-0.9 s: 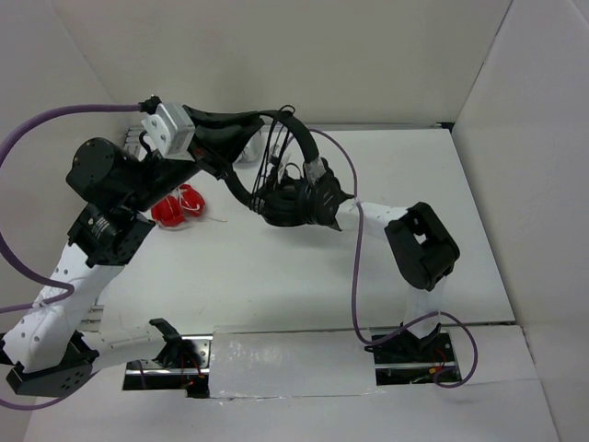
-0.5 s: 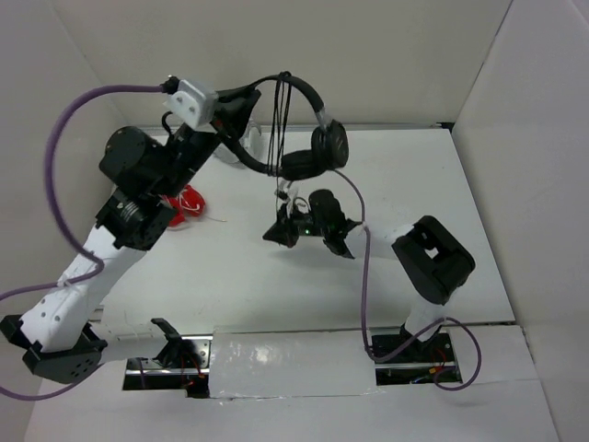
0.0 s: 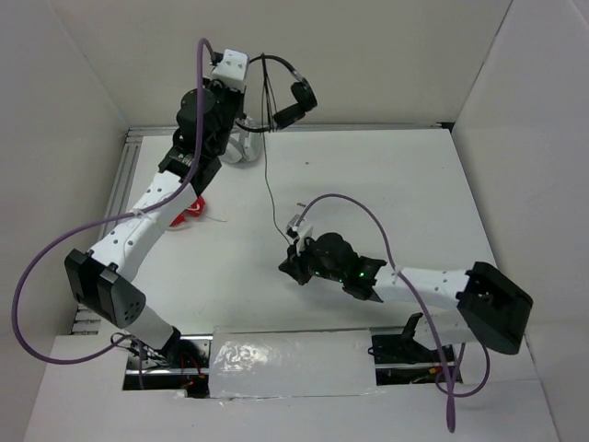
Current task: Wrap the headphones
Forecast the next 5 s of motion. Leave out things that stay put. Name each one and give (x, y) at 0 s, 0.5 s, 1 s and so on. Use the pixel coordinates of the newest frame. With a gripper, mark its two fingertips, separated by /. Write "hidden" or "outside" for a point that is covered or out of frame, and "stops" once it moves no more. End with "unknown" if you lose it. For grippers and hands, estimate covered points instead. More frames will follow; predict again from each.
black headphones with cable: (279, 96) (267, 125) (289, 168) (303, 212) (305, 232) (315, 215) (312, 197) (308, 199) (291, 215) (284, 225) (281, 229)
robot's left gripper: (234, 78)/(238, 79) (226, 115)/(229, 116) (260, 159)/(263, 160) (292, 209)/(294, 211) (287, 203)/(289, 205) (291, 189)/(293, 191) (279, 190)/(282, 190) (275, 211)/(277, 210) (256, 234)/(258, 232) (245, 249)/(254, 242) (237, 262)/(257, 245)
robot's right gripper: (279, 267)/(279, 267) (327, 235)/(327, 235) (330, 196)/(330, 196) (341, 147)/(341, 147) (325, 162)/(325, 162) (305, 204)/(305, 204) (306, 218)/(306, 218) (315, 223)/(315, 223) (310, 227)/(312, 227) (311, 231)/(316, 232) (310, 234)/(317, 234)

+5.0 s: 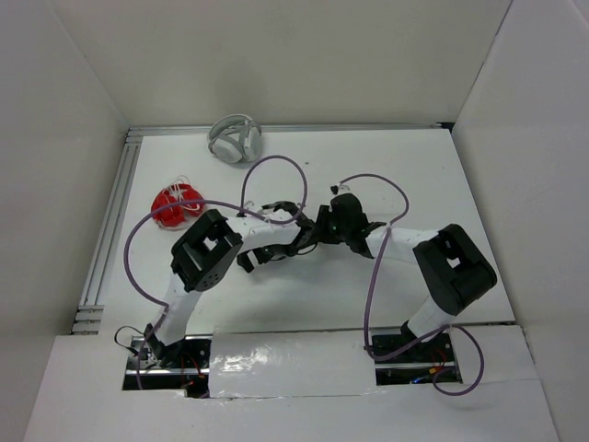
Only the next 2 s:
robot's left gripper: (237, 262)/(257, 245) (241, 257)/(266, 239) (285, 184)/(310, 191) (237, 217)/(259, 228) unknown
robot's right gripper: (310, 234)/(317, 234) (313, 215)/(331, 217) (338, 199)/(365, 208) (389, 200)/(412, 218) unknown

